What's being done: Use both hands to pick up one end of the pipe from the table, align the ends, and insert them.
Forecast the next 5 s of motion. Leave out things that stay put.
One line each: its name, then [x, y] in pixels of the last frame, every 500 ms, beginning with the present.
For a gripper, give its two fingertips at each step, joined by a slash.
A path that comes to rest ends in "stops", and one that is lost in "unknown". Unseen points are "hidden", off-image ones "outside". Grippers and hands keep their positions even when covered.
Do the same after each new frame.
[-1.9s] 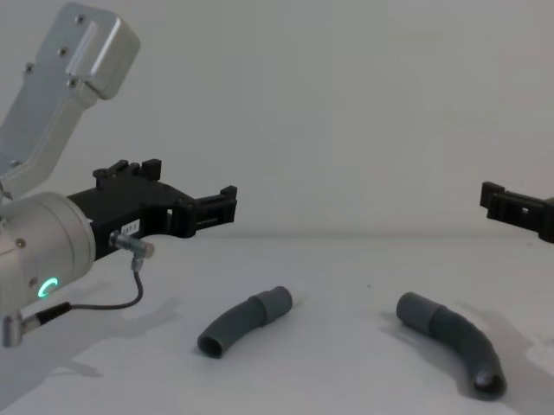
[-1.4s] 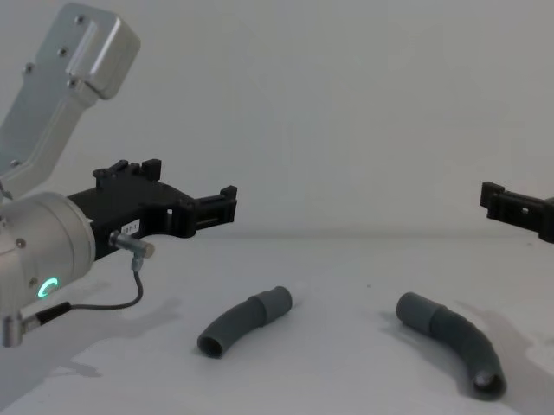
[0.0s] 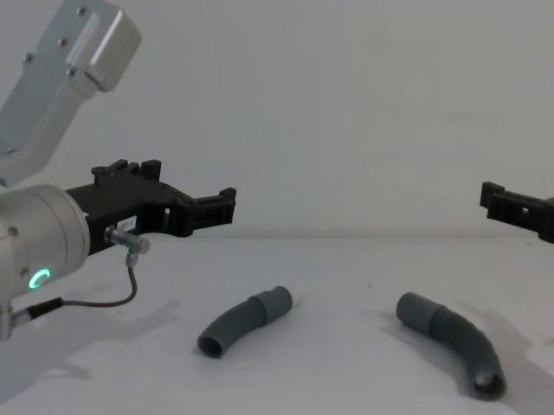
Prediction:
gray hose with white connector: [248, 317] [248, 317] [248, 317] [248, 317] [248, 317] [248, 317] [248, 317] [248, 317] [242, 314] [237, 312] [235, 311]
robot's left gripper: [159, 167]/[230, 198] [168, 188]/[235, 220] [193, 218]/[253, 253] [204, 245]/[261, 281] [213, 263]/[268, 298] [217, 271]/[269, 303] [226, 279]/[276, 310] [232, 285]/[282, 314] [239, 291]/[277, 313] [248, 297]/[266, 307] [248, 297]/[266, 307]

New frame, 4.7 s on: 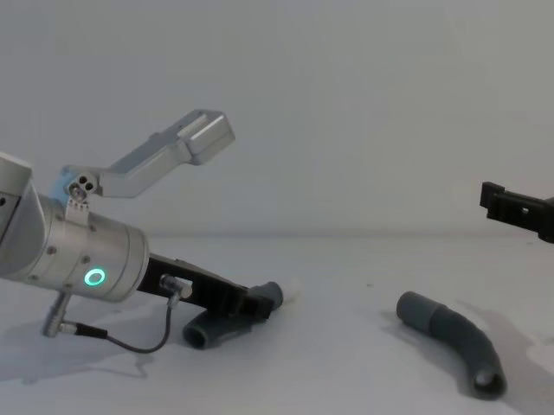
gray hose with socket cuff: [458, 336] [458, 336] [458, 336] [458, 336] [458, 336] [458, 336] [458, 336] [458, 336] [455, 338] [454, 339] [451, 319]
robot's right gripper: [485, 188]/outside [472, 192]/[550, 180] [428, 235]/[501, 220] [398, 297]/[468, 277] [406, 316]/[477, 297] [410, 332]/[480, 313] [409, 338]/[478, 319] [417, 342]/[475, 325] [435, 338]/[460, 331] [438, 337]/[458, 332] [433, 328]/[452, 322]

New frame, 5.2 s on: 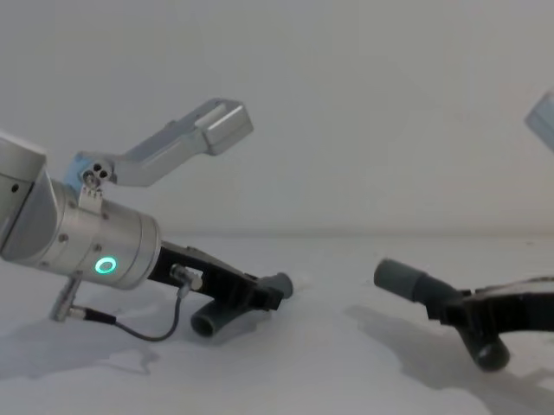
gray hose with white connector: [245, 299] [236, 270] [229, 252] [248, 253] [267, 254] [276, 257] [278, 261] [273, 265] [265, 266] [267, 267] [274, 268]
gray hose with socket cuff: [448, 305] [442, 256] [454, 250] [460, 261] [465, 271] [468, 280] [470, 288] [466, 290] [463, 290] [461, 293] [459, 293]
robot's left gripper: [258, 287]/[276, 299] [254, 258]/[268, 273] [248, 243]/[259, 260] [268, 239]/[275, 257] [293, 242]/[299, 261] [303, 250]/[309, 268] [305, 255]/[310, 273] [296, 257]/[301, 276] [287, 259]/[292, 278] [290, 260]/[295, 279] [295, 261]/[300, 280]
robot's right gripper: [429, 303]/[447, 297] [423, 255]/[438, 247] [434, 251]/[445, 240] [446, 255]/[454, 242] [447, 274]/[454, 259] [446, 282]/[454, 267] [442, 288]/[451, 273] [437, 292]/[445, 277] [434, 292]/[443, 277] [431, 297]/[439, 281] [429, 300]/[437, 284]

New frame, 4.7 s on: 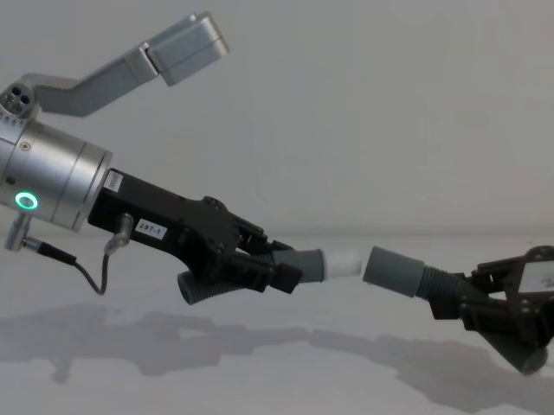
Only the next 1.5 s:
gray hose with white connector: [268, 268] [277, 268] [287, 272] [293, 274]
gray hose with socket cuff: [460, 295] [458, 292] [461, 282] [463, 278]
robot's left gripper: [291, 260]/[296, 279] [299, 260]/[304, 279] [310, 265]/[315, 284] [315, 266]/[320, 285]
robot's right gripper: [430, 300]/[438, 284] [429, 296]/[437, 280] [427, 276]/[435, 260] [427, 270]/[434, 255]

